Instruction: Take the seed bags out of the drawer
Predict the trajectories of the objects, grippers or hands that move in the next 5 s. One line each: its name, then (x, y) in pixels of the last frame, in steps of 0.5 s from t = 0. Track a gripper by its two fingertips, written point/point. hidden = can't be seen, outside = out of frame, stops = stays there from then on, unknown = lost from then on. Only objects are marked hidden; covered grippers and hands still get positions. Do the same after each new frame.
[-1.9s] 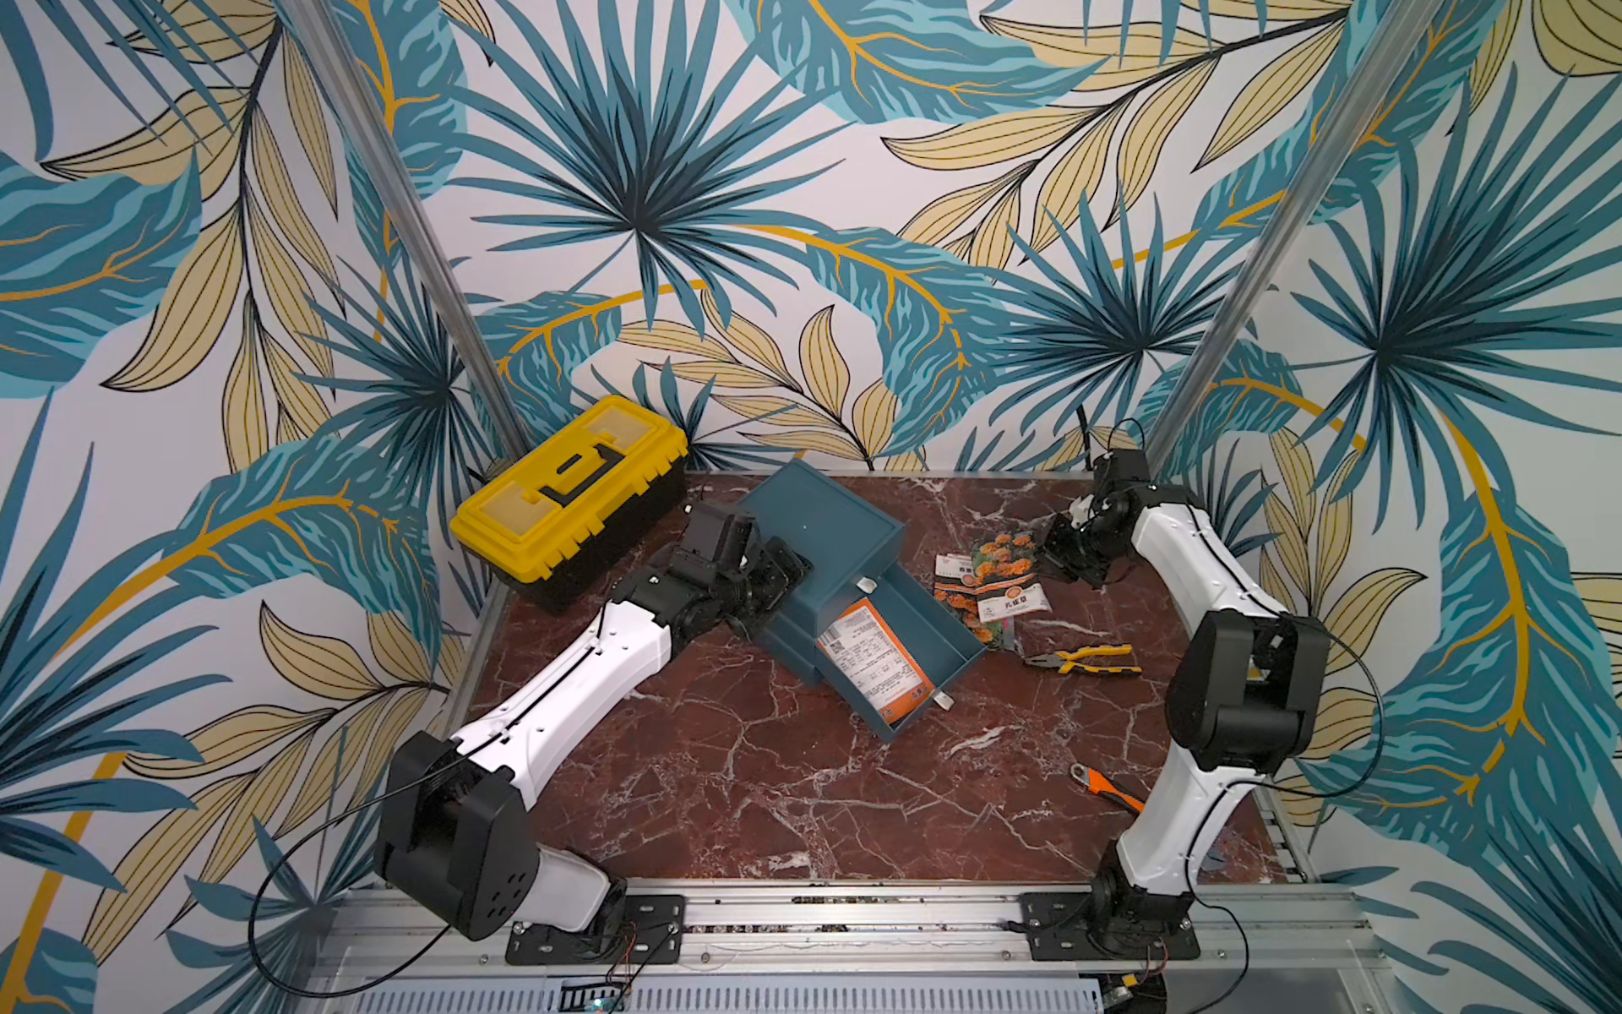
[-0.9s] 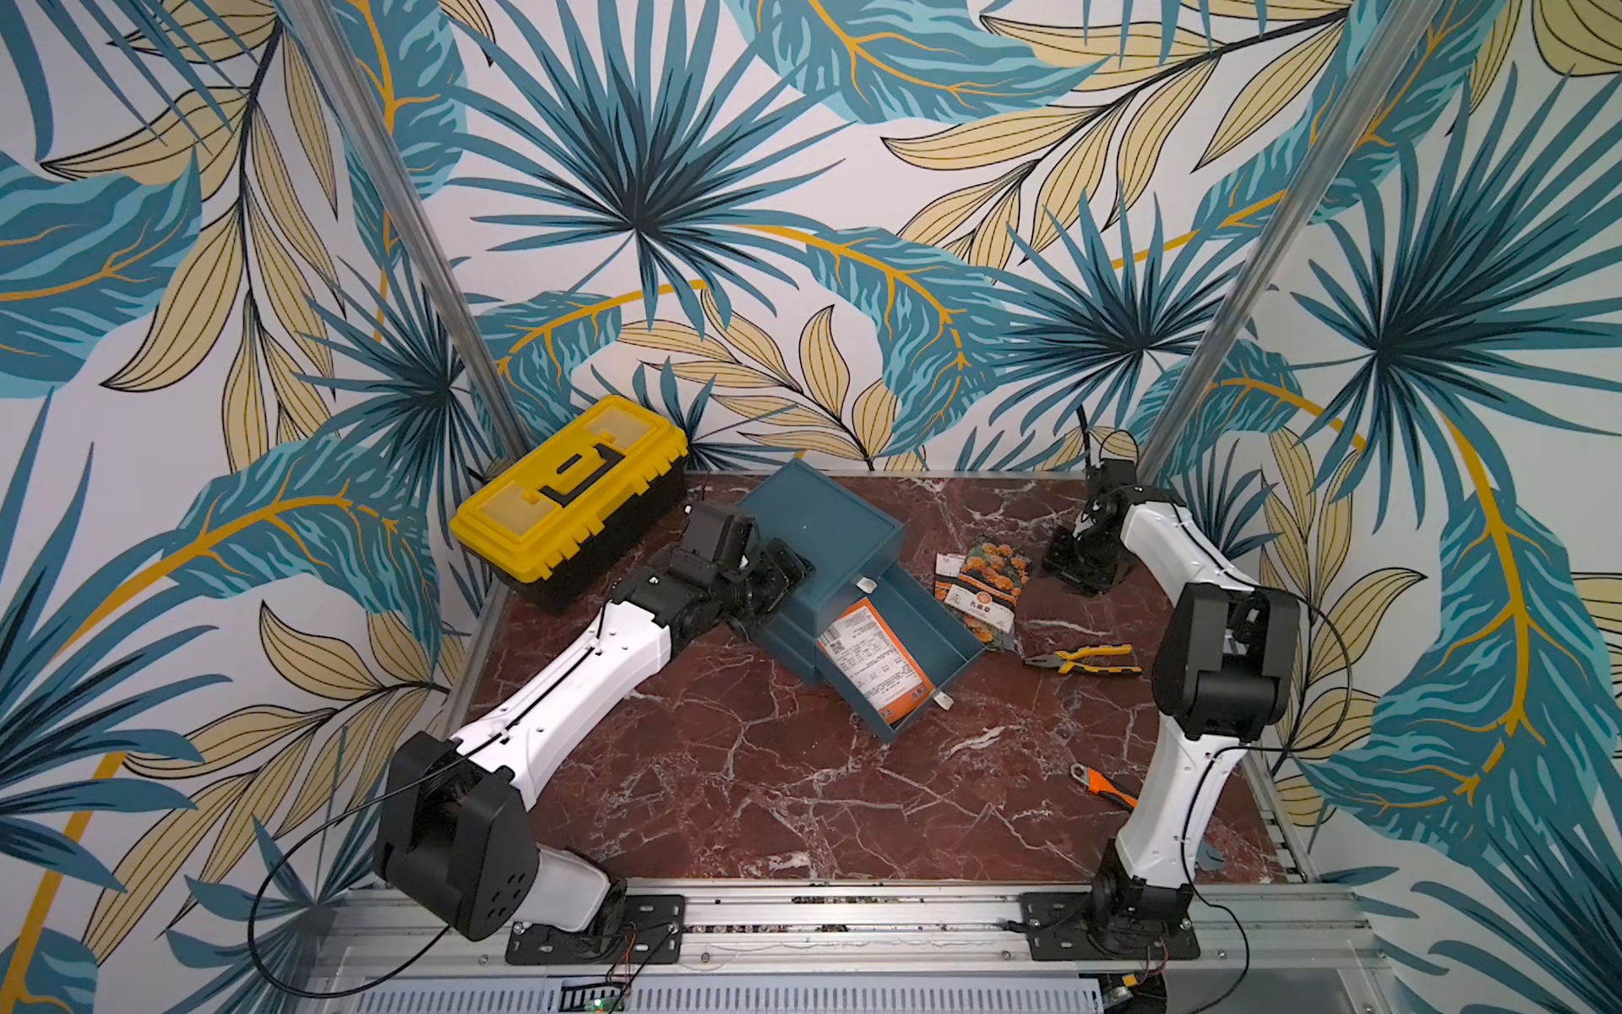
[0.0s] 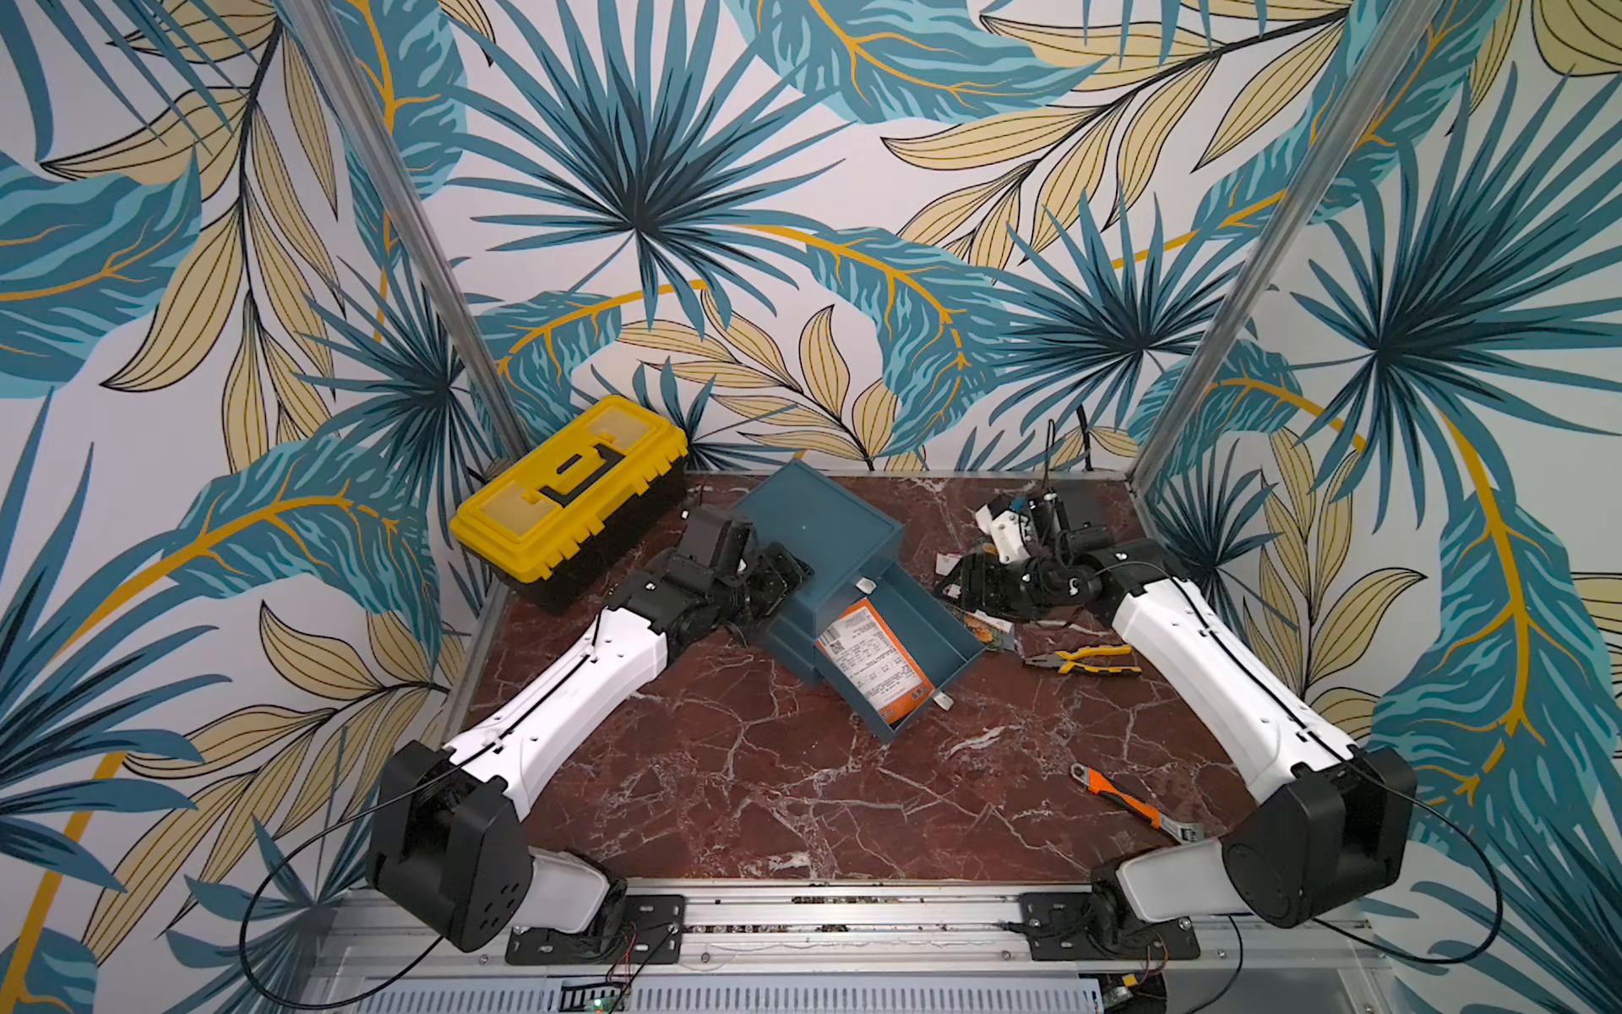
orange-bordered white seed bag: (874, 659) (874, 659) (874, 659) (874, 659) (870, 662) (859, 664) (860, 660) (870, 649) (890, 636) (923, 607) (981, 566)
robot's right gripper: (936, 592)/(968, 600) (887, 630)/(920, 635) (880, 644)/(914, 647) (875, 643)/(907, 645) (865, 646)/(888, 649) (870, 649)/(876, 650) (874, 649)/(875, 649) (897, 631)/(898, 632) (921, 620)/(922, 620) (952, 596)/(953, 597) (1018, 559)/(1019, 559)

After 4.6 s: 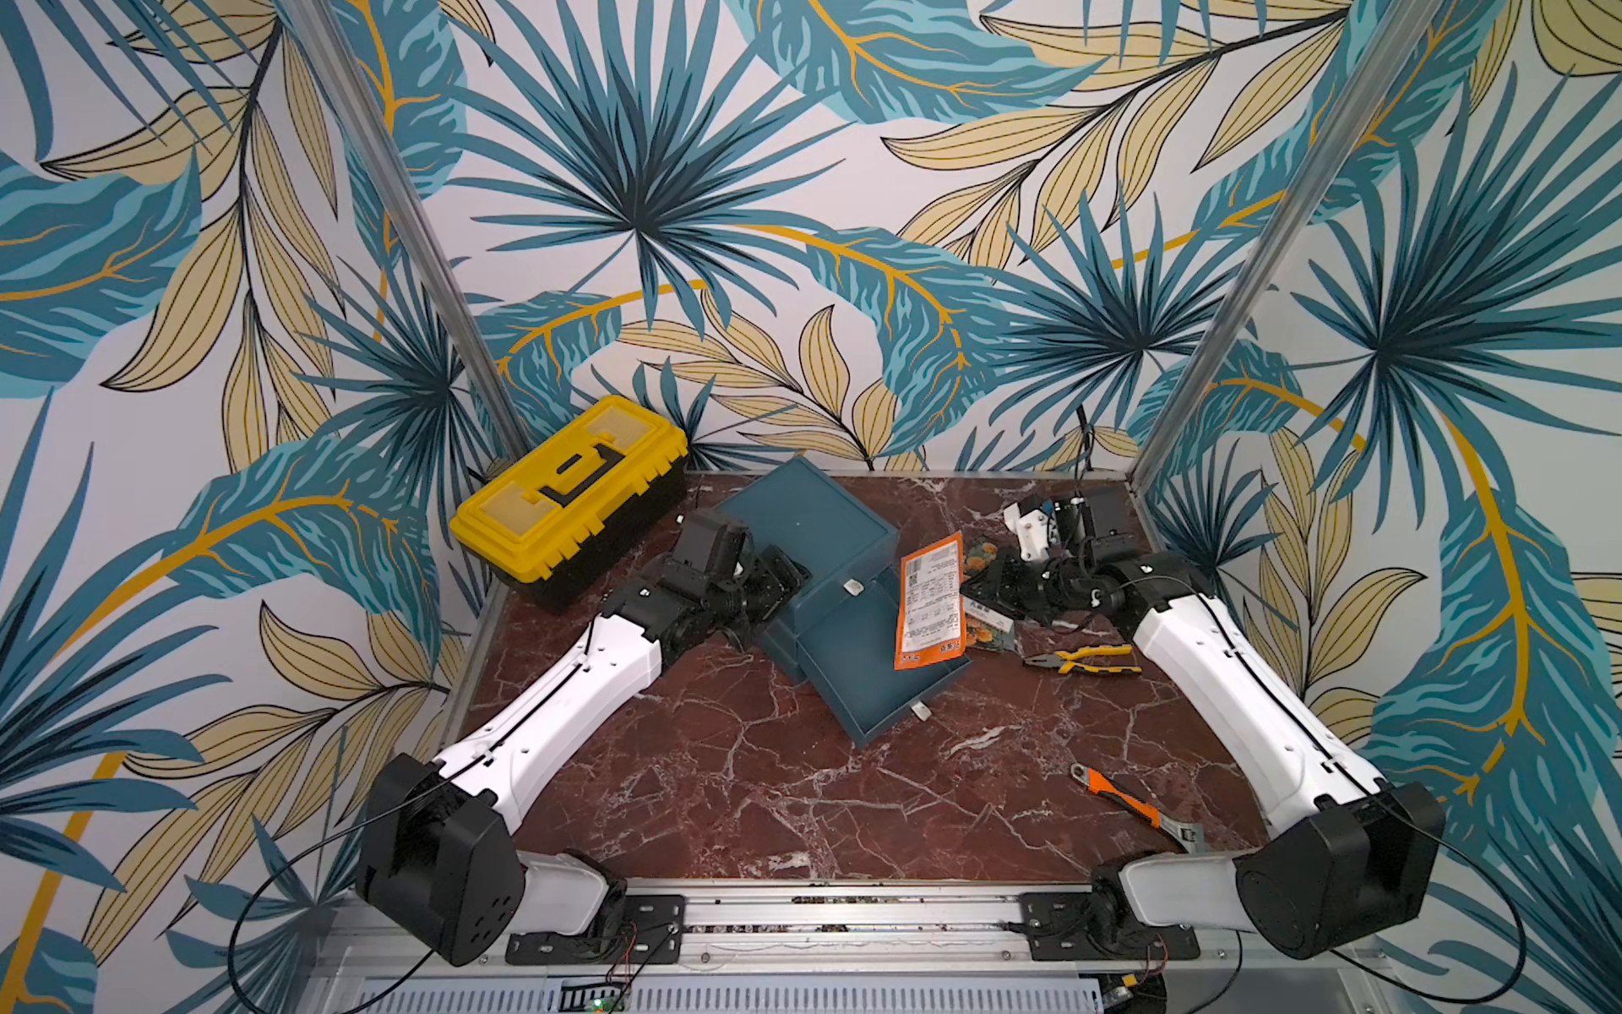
orange-bordered white seed bag: (930, 601) (993, 558) (981, 568) (986, 593) stops
teal drawer with white tab: (874, 651) (874, 651) (874, 651) (874, 651) (874, 651) (874, 651) (874, 651) (874, 645) (860, 630) (831, 603) (811, 586)
robot's right gripper: (963, 588)/(964, 589) (1025, 550)/(1025, 551) (1009, 554)/(1010, 555) (1021, 576)/(1041, 595) (1029, 617)/(1042, 628) (983, 729)/(984, 730) (954, 706)/(955, 707) (944, 679)/(945, 679) (925, 655)/(926, 656) (894, 624)/(895, 624) (868, 605)/(868, 606)

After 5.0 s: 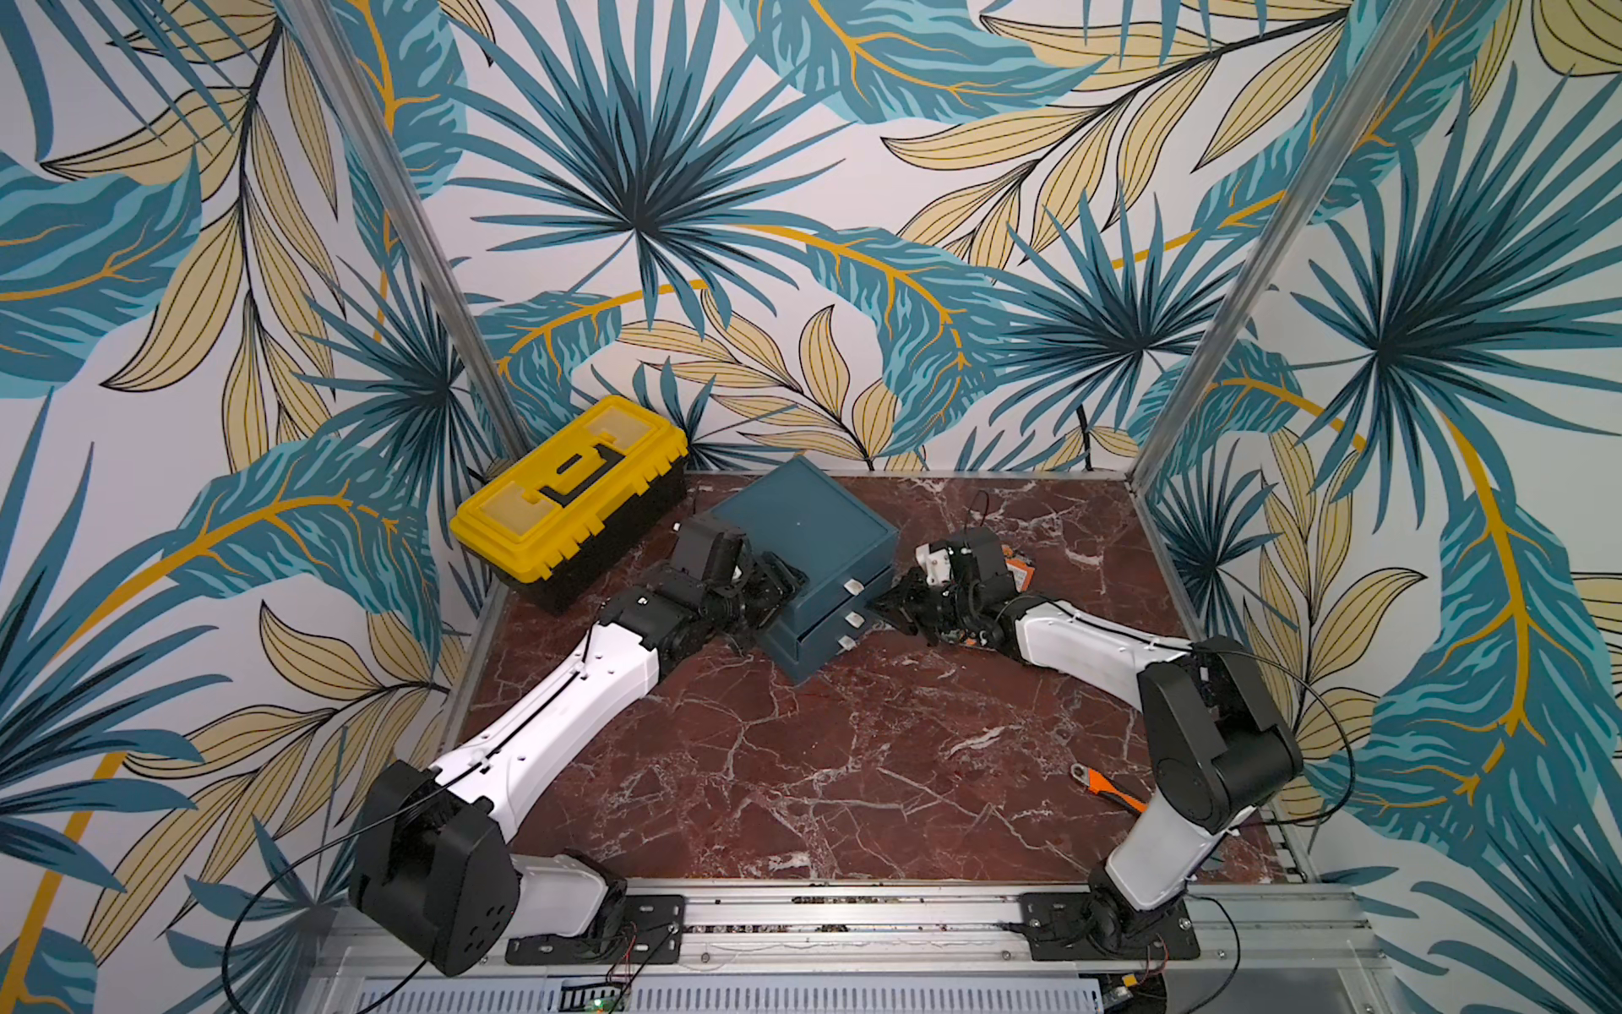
teal drawer with white tab: (803, 603) (803, 603) (803, 603) (803, 603) (803, 603) (803, 603) (826, 626) (847, 647) (860, 660) stops
robot's right gripper: (868, 605)/(868, 606) (856, 601)/(857, 601) (867, 627)/(875, 639) (843, 636)/(856, 652) (843, 635)/(852, 647) (845, 635)/(846, 636) (862, 649)/(863, 650) (893, 684)/(894, 685) (910, 700)/(912, 701) (914, 700)/(938, 720) (907, 632)/(937, 637)

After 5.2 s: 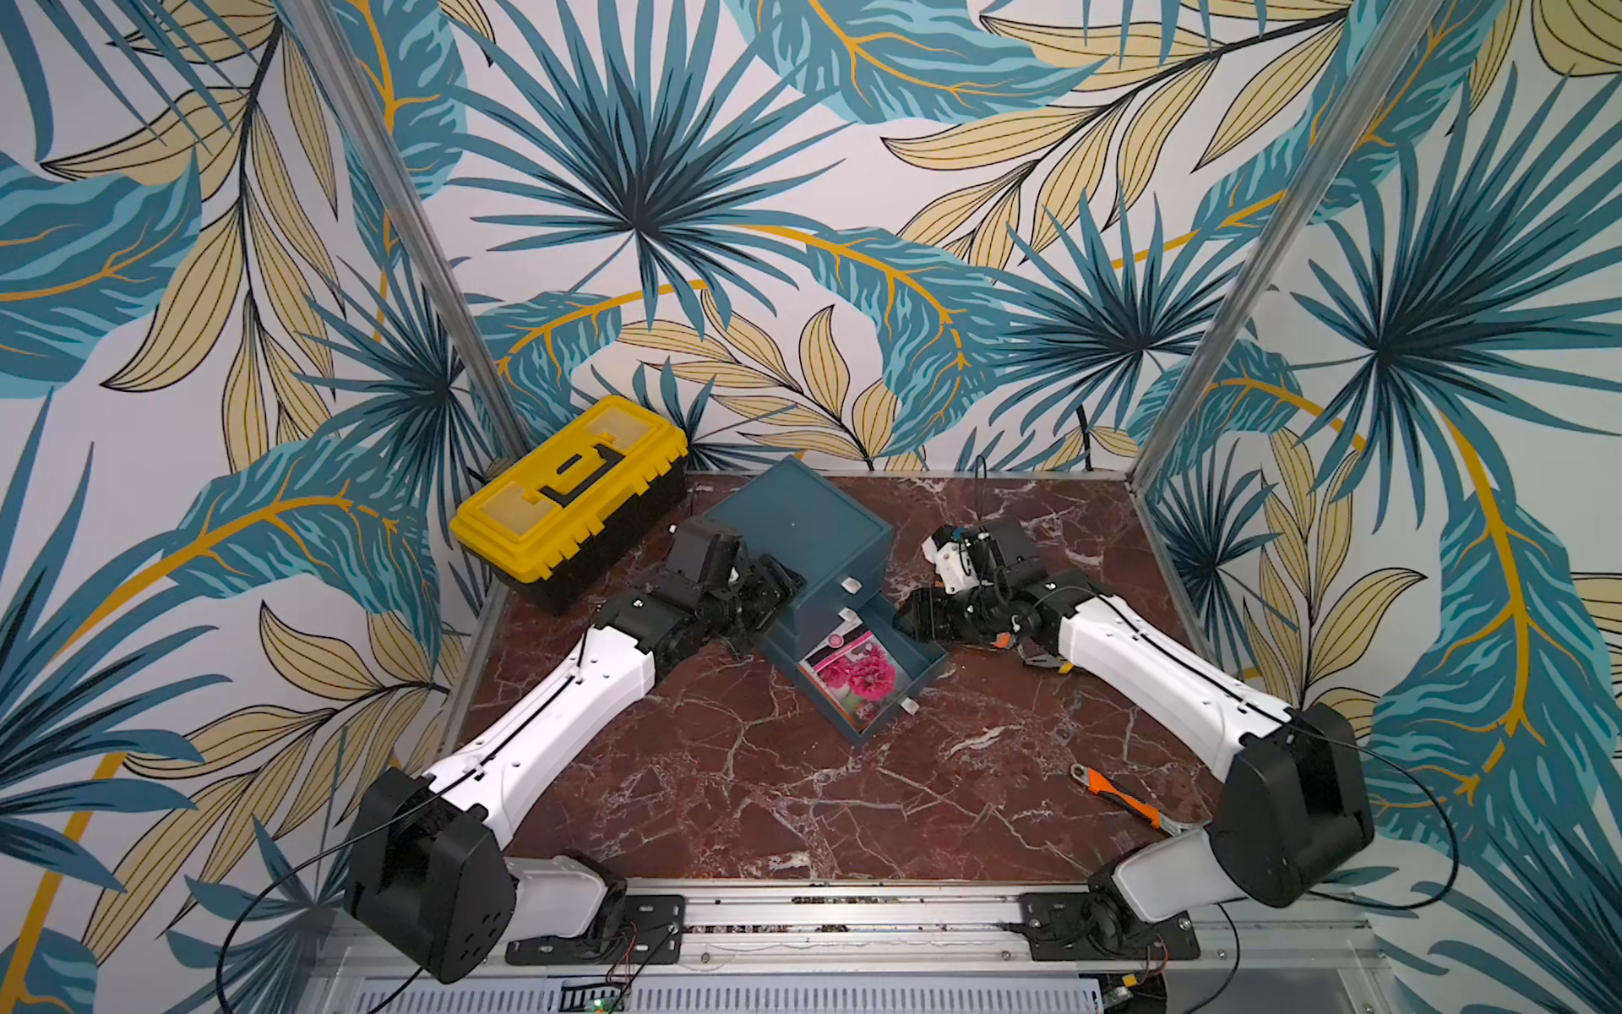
robot's right gripper: (894, 623)/(924, 624) (884, 638)/(909, 641) (898, 640)/(921, 644) (921, 694)/(940, 706) (914, 702)/(927, 716) (908, 701)/(919, 713) (914, 705)/(915, 707) (924, 714)/(925, 716) (929, 712)/(952, 731) (919, 647)/(946, 653) (884, 652)/(911, 653)

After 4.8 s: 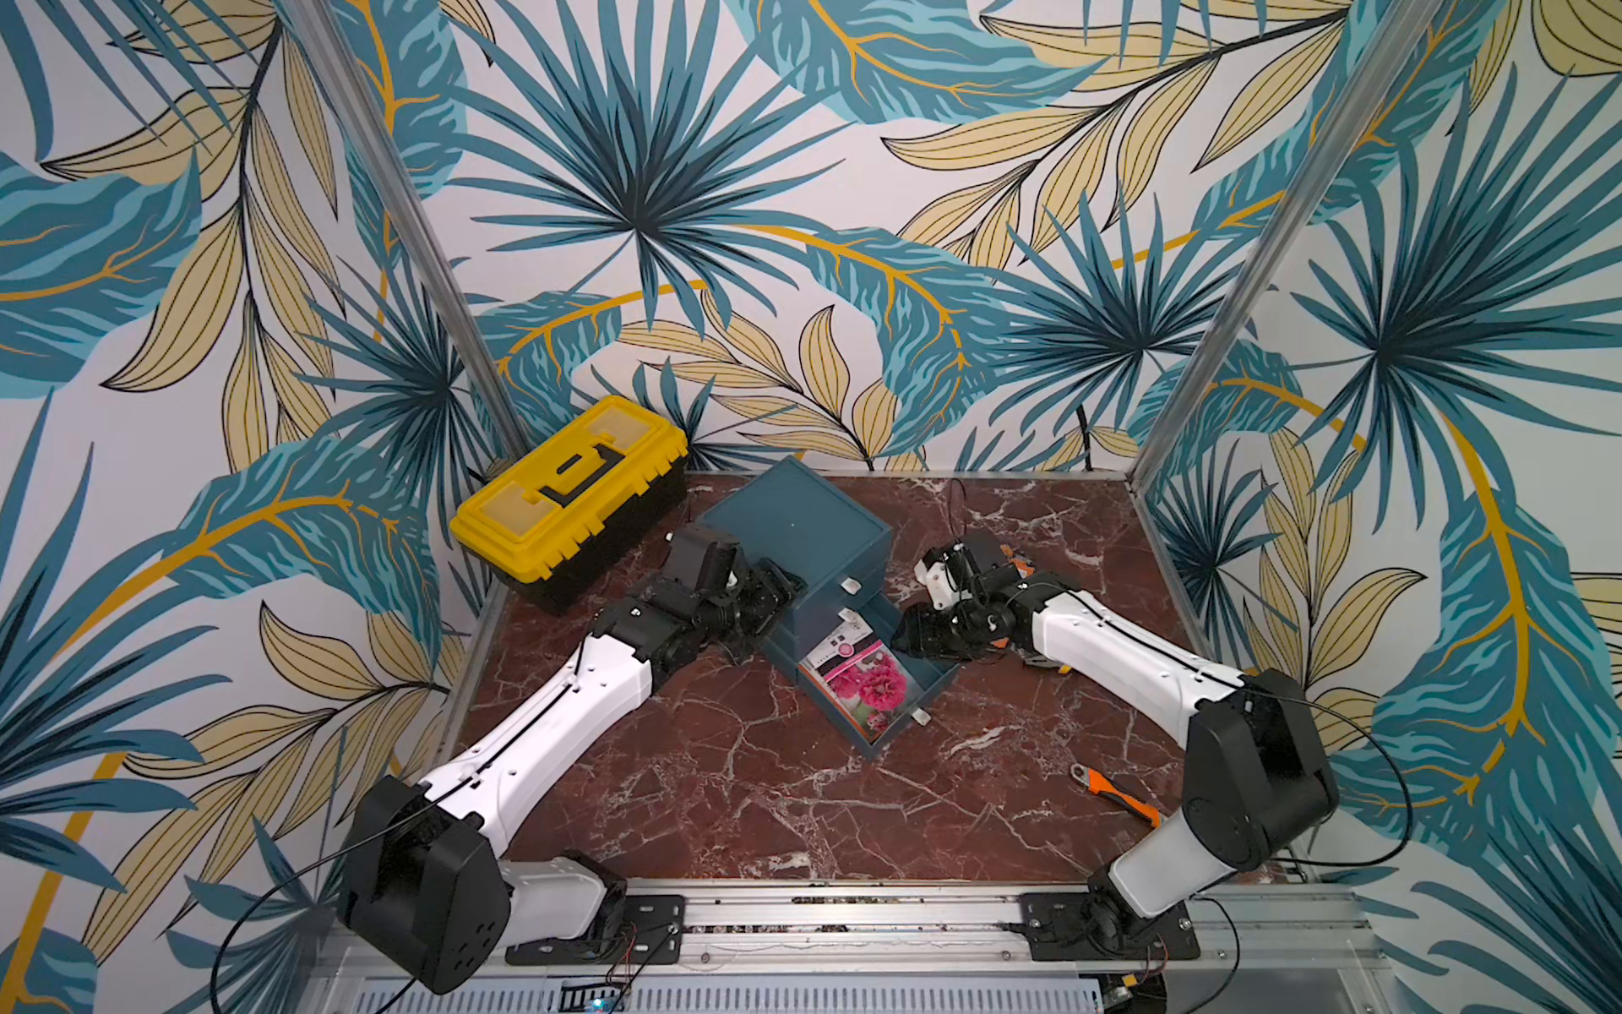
robot's right gripper: (892, 645)/(918, 648) (880, 659)/(910, 659) (871, 655)/(903, 654) (867, 658)/(900, 656) (865, 658)/(894, 658) (864, 659)/(879, 660) (861, 662)/(887, 663) (860, 664)/(885, 663) stops

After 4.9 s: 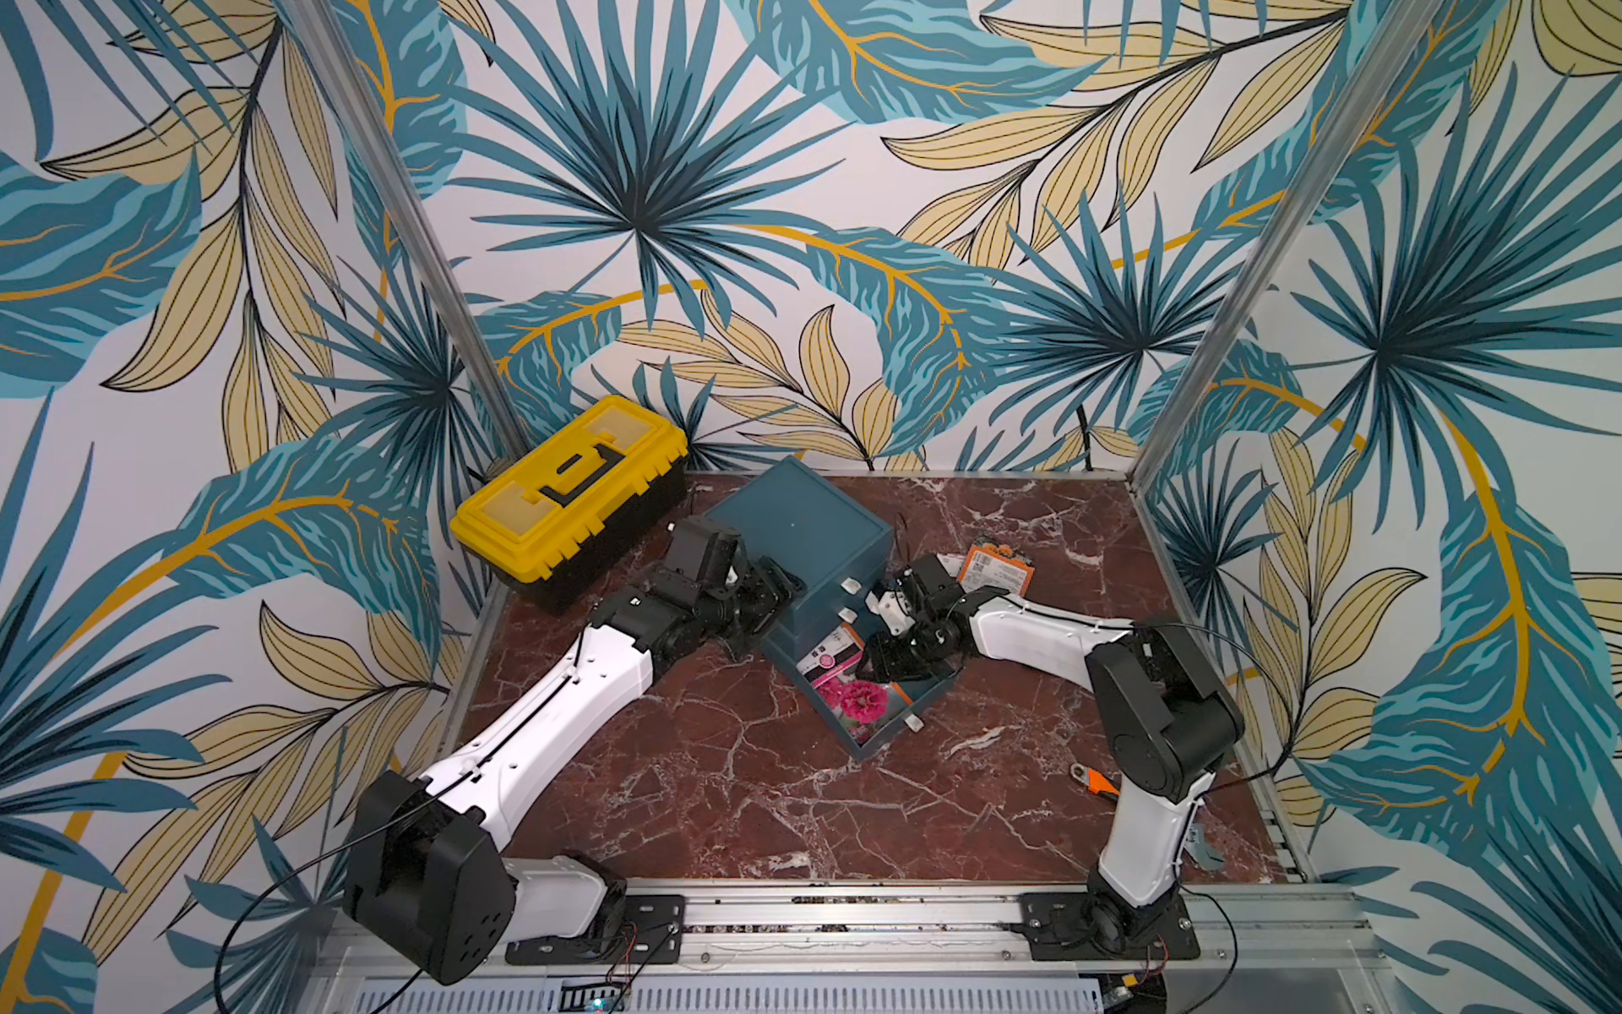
pink flower seed bag: (849, 684) (847, 686) (847, 687) (847, 687) (855, 676) (866, 664) (911, 641) (966, 603) (987, 584) (996, 600) (996, 608)
robot's right gripper: (857, 675)/(879, 674) (859, 676)/(870, 676) (867, 678)/(875, 677) (869, 677)/(870, 677) (876, 665)/(877, 665) (891, 653)/(892, 653) (936, 637)/(937, 637) (1005, 583)/(1005, 584) (1020, 575)/(1020, 576) (1035, 596)/(1050, 611) (1028, 593)/(1049, 609)

